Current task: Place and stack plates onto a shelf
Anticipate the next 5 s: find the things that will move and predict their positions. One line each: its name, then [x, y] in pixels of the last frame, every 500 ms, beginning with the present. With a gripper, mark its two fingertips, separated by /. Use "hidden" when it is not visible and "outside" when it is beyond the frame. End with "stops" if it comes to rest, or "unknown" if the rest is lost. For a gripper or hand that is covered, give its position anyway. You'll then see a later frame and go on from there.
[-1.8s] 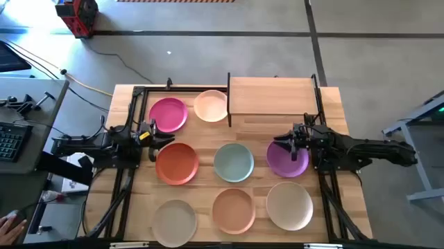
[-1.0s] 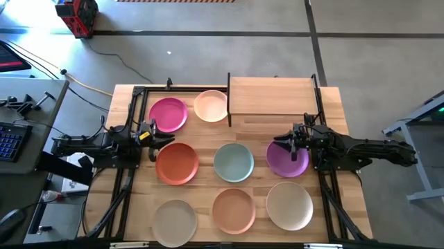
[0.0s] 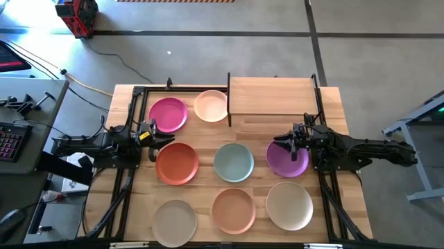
purple plate: [287, 157] [287, 157] [287, 157] [287, 157] [287, 157] [287, 157] [287, 157] [288, 157] [289, 156] [288, 151] [285, 127]
robot's left gripper: [175, 137]/[175, 139] [175, 136]/[175, 138] [174, 134]/[174, 136] [170, 123]/[170, 124] [168, 112]/[167, 113] [172, 114]/[173, 115] stops
robot's right gripper: [273, 142]/[274, 139] [273, 142]/[274, 139] [273, 142]/[274, 139] [277, 130]/[277, 127] [281, 129]/[282, 128] [271, 150]/[274, 149] [269, 162]/[272, 161] [267, 164]/[270, 162] [270, 165]/[270, 165] [270, 162]/[270, 162] [276, 143]/[276, 143]

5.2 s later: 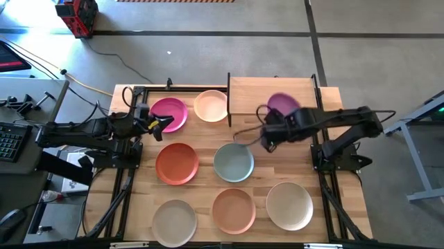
purple plate: [284, 113] [289, 107] [293, 101] [297, 97] stops
robot's left gripper: [173, 117]/[175, 119] [175, 119]/[177, 120] [175, 119]/[177, 120] [176, 121]/[178, 123] [182, 149]/[182, 151] [183, 178]/[184, 179] [184, 186]/[186, 188] [184, 182]/[185, 184] [183, 183]/[184, 185] [181, 184]/[182, 186] [179, 178]/[180, 180]
robot's right gripper: [274, 127]/[274, 127] [283, 111]/[283, 111] [282, 110]/[282, 110] [282, 109]/[283, 108] [275, 109]/[278, 105] [270, 108]/[273, 105] stops

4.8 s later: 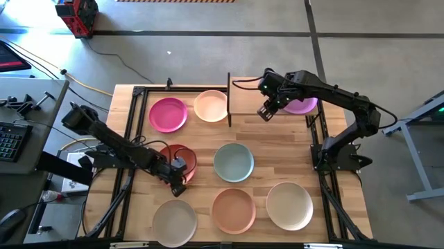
red-orange plate: [175, 165] [174, 166] [174, 166] [174, 166] [175, 165] [176, 164] [176, 163] [176, 164] [176, 165] [180, 167] [190, 155]
robot's left gripper: [181, 183]/[183, 185] [173, 159]/[175, 161] [181, 152]/[182, 155] [186, 145]/[186, 148] [185, 146]/[185, 149] [183, 142]/[183, 145] [183, 141]/[182, 144] [184, 144]/[183, 146] [184, 145]/[183, 146] [183, 146]/[183, 146] [185, 133]/[185, 133]
robot's right gripper: [268, 108]/[271, 105] [267, 108]/[270, 105] [267, 108]/[270, 105] [267, 107]/[270, 104] [267, 107]/[270, 104] [267, 107]/[270, 104] [267, 107]/[270, 104] [267, 107]/[270, 104] [267, 107]/[270, 104] [264, 116]/[267, 114] [250, 135]/[253, 132]

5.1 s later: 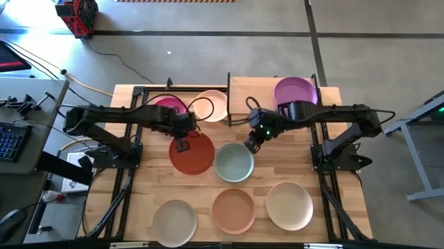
red-orange plate: [191, 153] [203, 149] [207, 144] [212, 142] [213, 142] [214, 147] [231, 135] [248, 123] [267, 108] [288, 88] [297, 88]
robot's left gripper: [186, 131]/[186, 131] [193, 126]/[193, 126] [193, 123]/[193, 123] [198, 122]/[198, 122] [199, 122]/[199, 122] [206, 125]/[207, 128] [199, 114]/[201, 117] [196, 106]/[198, 110] [191, 89]/[193, 93] [184, 75]/[186, 79] [180, 70]/[182, 74]
robot's right gripper: [248, 140]/[251, 136] [235, 148]/[238, 145] [230, 139]/[233, 136] [230, 135]/[233, 132] [232, 133]/[232, 133] [233, 134]/[233, 134] [241, 135]/[241, 135] [265, 121]/[265, 121] [283, 101]/[283, 101] [308, 93]/[308, 93] [315, 98]/[315, 98]

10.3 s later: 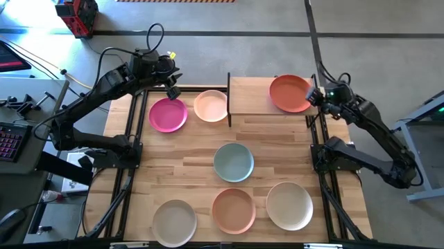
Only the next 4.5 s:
cream plate: [289, 206] [289, 206] [289, 206] [289, 206] [289, 206] [289, 206] [289, 206] [289, 206] [286, 205] [281, 196]
robot's left gripper: [179, 70]/[181, 74] [179, 70]/[181, 74] [179, 65]/[181, 69] [185, 66]/[188, 69] [193, 82]/[195, 85] [197, 105]/[199, 108] [197, 116]/[198, 119] stops
robot's right gripper: [310, 99]/[314, 102] [293, 109]/[296, 110] [287, 121]/[288, 120] [287, 145]/[287, 143] [283, 171]/[285, 167] [278, 186]/[278, 180] [278, 187]/[278, 181] [280, 189]/[279, 183] [285, 184]/[285, 184] [289, 178]/[289, 178]

